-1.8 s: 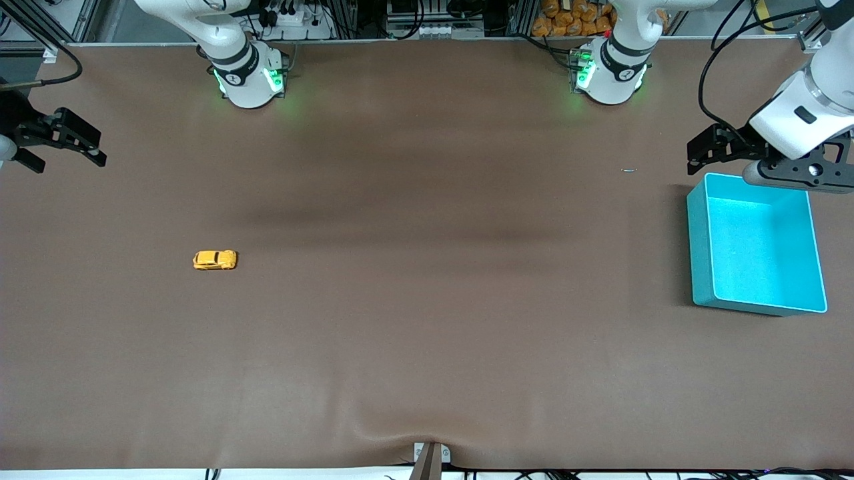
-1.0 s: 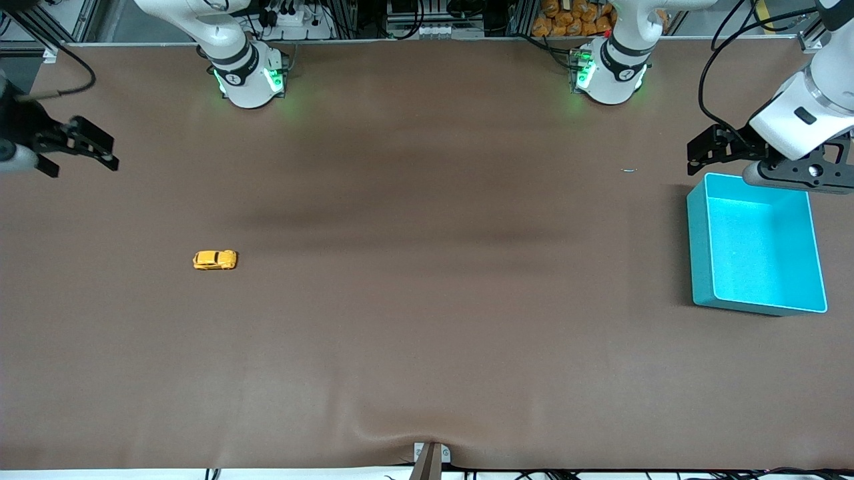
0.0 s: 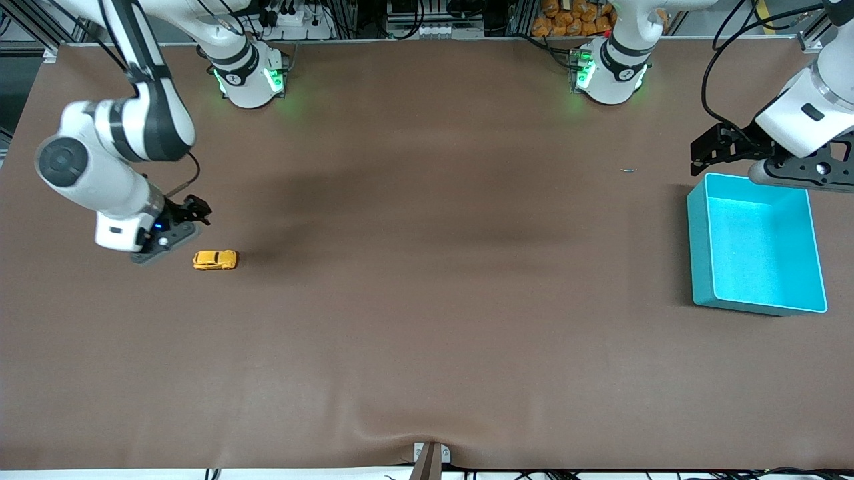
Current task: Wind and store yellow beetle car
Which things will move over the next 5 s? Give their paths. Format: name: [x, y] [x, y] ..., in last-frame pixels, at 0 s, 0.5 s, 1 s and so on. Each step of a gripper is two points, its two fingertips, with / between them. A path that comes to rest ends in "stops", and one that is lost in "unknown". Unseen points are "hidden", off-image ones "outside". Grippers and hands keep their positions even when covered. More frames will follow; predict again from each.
yellow beetle toy car: [215, 260] [215, 260] [215, 260] [215, 260] [215, 260] [216, 260] [218, 260] [220, 260] [214, 260] [200, 259] [183, 259]
robot's right gripper: [169, 244]/[205, 223] [184, 270]/[204, 238] [188, 275]/[200, 241] [196, 275]/[205, 244] [207, 271]/[213, 245] [210, 267]/[214, 250] [215, 266]/[218, 252] [216, 266]/[219, 252] [211, 266]/[213, 252] [196, 265]/[199, 251] [177, 264]/[181, 249]

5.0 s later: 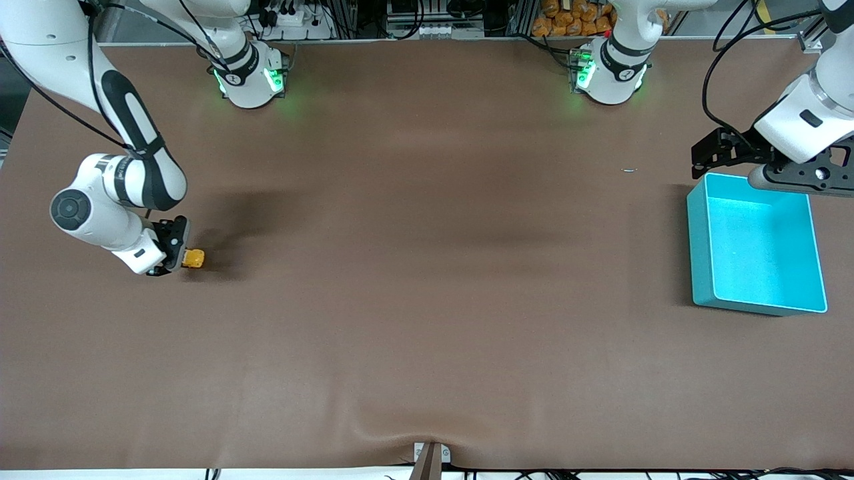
yellow beetle toy car: [183, 259] [167, 256] [158, 256] [149, 255] [142, 255] [194, 256] [387, 251] [569, 241] [662, 227] stops
robot's left gripper: [696, 175]/[752, 181] [696, 175]/[752, 181] [696, 175]/[752, 181] [696, 176]/[752, 182] [696, 177]/[752, 183] [696, 177]/[752, 183] [696, 177]/[752, 183] [703, 181]/[759, 185] [703, 183]/[758, 187] [704, 196]/[753, 183] [690, 177]/[730, 157]
robot's right gripper: [178, 264]/[181, 249] [161, 262]/[164, 247] [148, 261]/[151, 247] [141, 261]/[143, 247] [134, 261]/[137, 246] [108, 269]/[118, 235] [91, 267]/[103, 233] [92, 270]/[106, 236] [76, 276]/[93, 240] [50, 294]/[85, 256] [83, 280]/[128, 251]

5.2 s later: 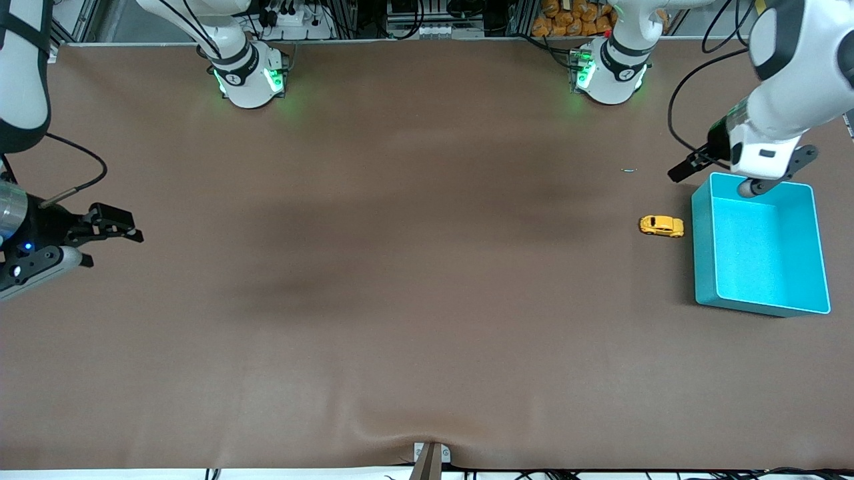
yellow beetle toy car: [662, 227] [662, 227] [662, 227] [662, 227] [662, 227] [662, 227] [662, 223] [650, 230] [671, 237] [717, 243] [760, 247]
robot's left gripper: [674, 177]/[709, 153] [684, 192]/[708, 164] [688, 208]/[700, 176] [686, 219]/[694, 188] [670, 231]/[678, 201] [666, 234]/[673, 205] [664, 232]/[670, 212] [652, 236]/[657, 223] [668, 247]/[674, 232] [720, 254]/[730, 241] [757, 254]/[772, 246]
robot's right gripper: [93, 261]/[139, 238] [74, 228]/[125, 213] [37, 204]/[94, 195] [41, 187]/[98, 182] [40, 185]/[96, 180] [31, 185]/[87, 181] [33, 182]/[88, 179] [32, 179]/[88, 177] [30, 179]/[86, 177] stops

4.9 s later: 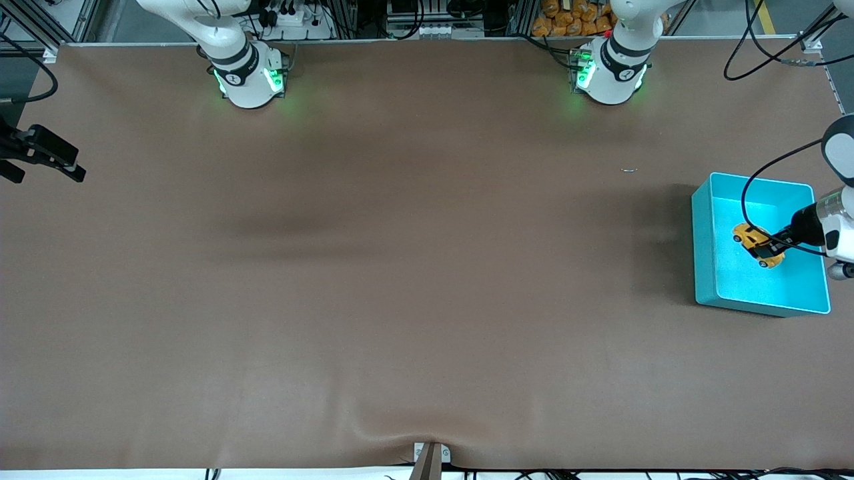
yellow beetle toy car: [758, 245] [769, 256] [759, 259] [754, 261] stops
robot's left gripper: [754, 253]/[768, 244] [763, 260]/[783, 256] [748, 262]/[768, 262] [739, 262]/[757, 263] [739, 264]/[757, 265] [736, 268]/[776, 269] [761, 262]/[805, 263] [759, 246]/[807, 247] [748, 236]/[801, 239] [715, 204]/[769, 205] [697, 162]/[752, 163]
robot's right gripper: [24, 178]/[81, 177] [22, 179]/[78, 178] [13, 177]/[70, 177] [12, 178]/[69, 179] [13, 179]/[69, 180] [8, 179]/[64, 180] [9, 180]/[64, 182] [8, 181]/[64, 182] [12, 180]/[67, 181] [22, 178]/[76, 179] [45, 180]/[98, 178]

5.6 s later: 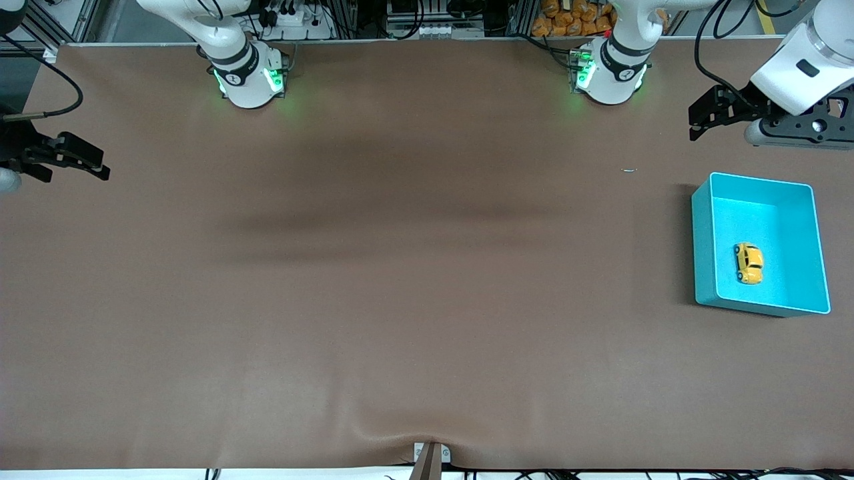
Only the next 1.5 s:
robot's left gripper: [694, 137]/[751, 142] [690, 141]/[746, 147] [696, 153]/[753, 157] [694, 160]/[750, 165]

